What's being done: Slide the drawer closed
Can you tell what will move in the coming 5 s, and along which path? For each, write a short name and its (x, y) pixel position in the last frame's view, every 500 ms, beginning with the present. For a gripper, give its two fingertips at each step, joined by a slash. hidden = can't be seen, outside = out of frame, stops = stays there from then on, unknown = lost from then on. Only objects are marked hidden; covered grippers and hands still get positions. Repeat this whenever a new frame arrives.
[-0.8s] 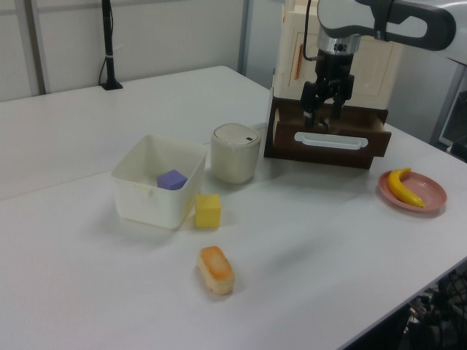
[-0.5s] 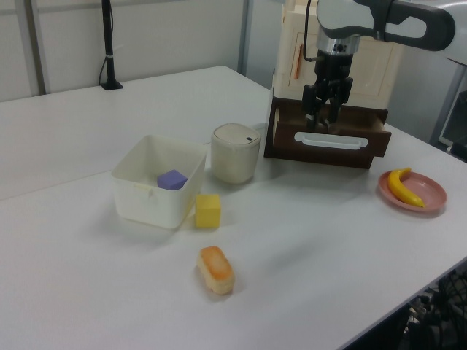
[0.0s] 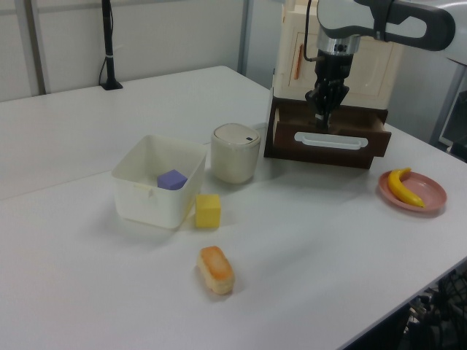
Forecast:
brown drawer with white handle: (331, 131) (331, 131) (331, 131) (331, 131) (330, 128) (328, 118) (327, 114) stops
gripper: (322, 127)/(321, 128) (322, 127)/(322, 127) (332, 128)/(332, 128) (337, 154)/(336, 154) (338, 161)/(337, 161) (341, 137)/(341, 137) (338, 136)/(338, 136) (325, 132)/(324, 132) (304, 130)/(303, 130) (305, 124)/(305, 125) (312, 125)/(297, 129)

